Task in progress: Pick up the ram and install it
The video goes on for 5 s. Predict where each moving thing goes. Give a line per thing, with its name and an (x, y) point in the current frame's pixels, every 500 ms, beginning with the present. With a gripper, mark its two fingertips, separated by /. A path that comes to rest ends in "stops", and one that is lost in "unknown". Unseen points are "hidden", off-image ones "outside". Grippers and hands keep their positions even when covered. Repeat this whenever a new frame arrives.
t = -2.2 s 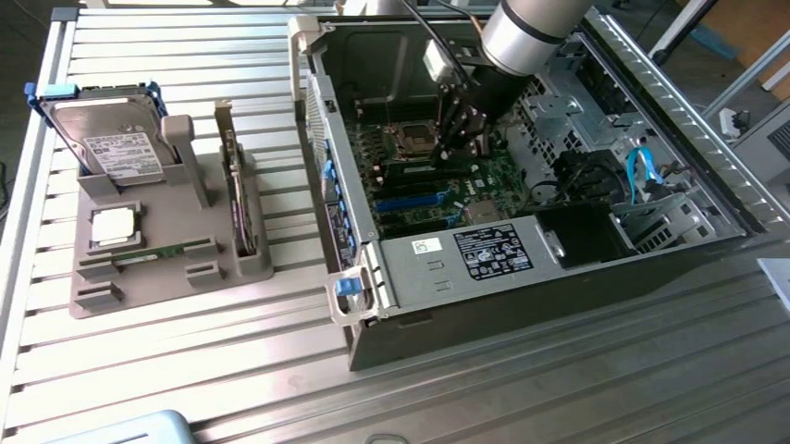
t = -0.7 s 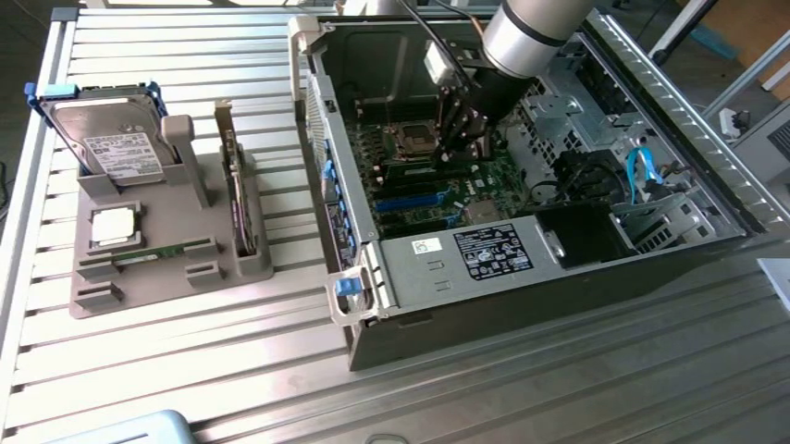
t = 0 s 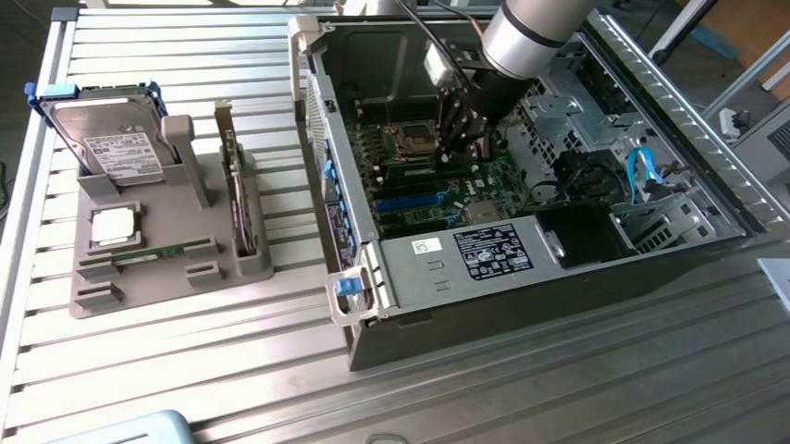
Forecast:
gripper: (437, 162)/(438, 163) (437, 162)/(437, 164) (437, 163)/(437, 164) (437, 163)/(437, 165) (437, 163)/(437, 165) (434, 154)/(441, 174) (435, 148)/(443, 168) (442, 131)/(450, 151) (447, 116)/(456, 137) stops

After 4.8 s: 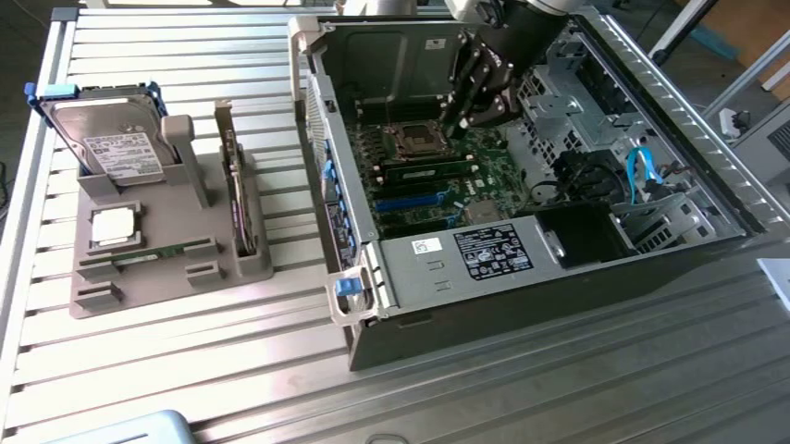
gripper: (448, 116)/(455, 134) (450, 123)/(452, 128) (462, 124)/(464, 128) (473, 124)/(475, 128) (477, 124)/(479, 129) (477, 124)/(479, 129) (477, 124)/(479, 129) (470, 125)/(472, 130) (468, 130)/(470, 135) (467, 138)/(469, 142) (470, 141)/(472, 146)

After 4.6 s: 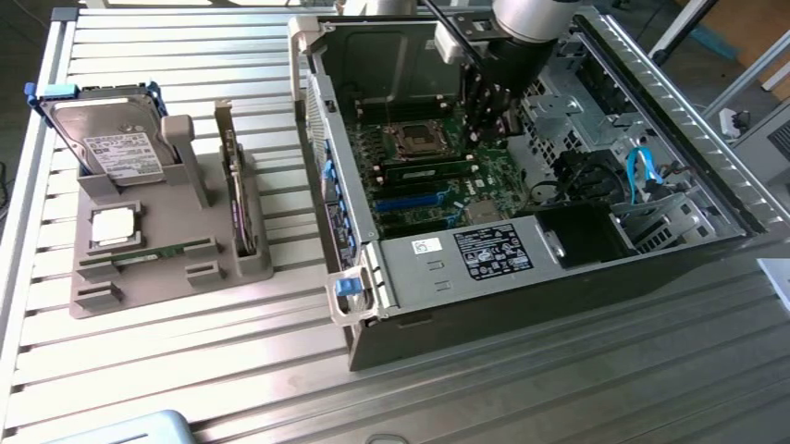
gripper: (467, 138)/(469, 143) (470, 142)/(472, 147) (469, 148)/(471, 152) (468, 153)/(470, 157) (468, 154)/(470, 158) (467, 156)/(469, 160) (466, 158)/(468, 162) (466, 160)/(467, 164) (465, 161)/(467, 165) (466, 158)/(468, 162) (469, 151)/(471, 155)

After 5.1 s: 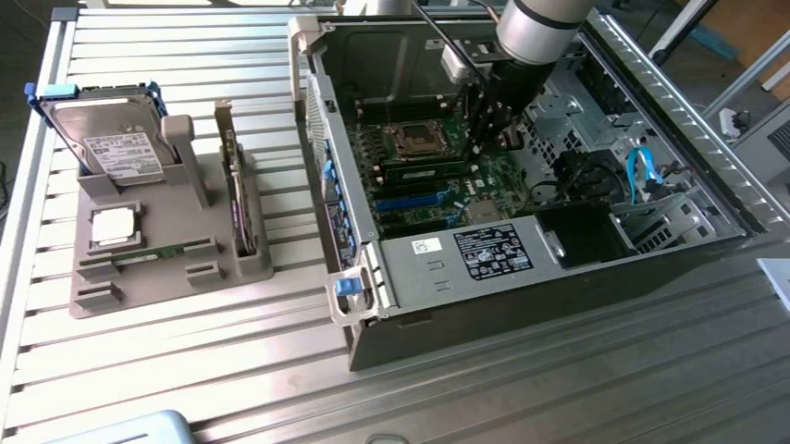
gripper: (470, 151)/(472, 155) (471, 152)/(471, 153) (471, 154)/(471, 154) (469, 157)/(469, 157) (468, 160)/(468, 160) (470, 155)/(470, 155) (473, 148)/(473, 149) (453, 152)/(453, 152) (433, 156)/(433, 156) (426, 157)/(426, 157) (424, 160)/(424, 160)

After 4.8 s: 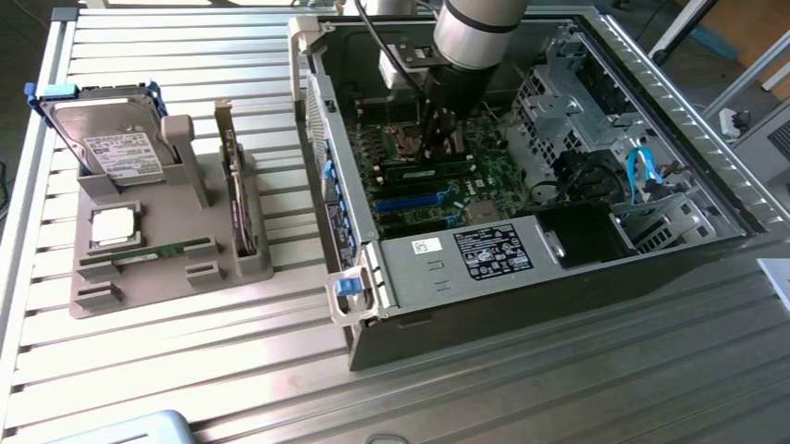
gripper: (425, 159)/(425, 159) (423, 163)/(423, 163) (423, 164)/(423, 164) (423, 165)/(423, 165) (424, 160)/(424, 160) (429, 146)/(429, 146) (433, 136)/(433, 136) stops

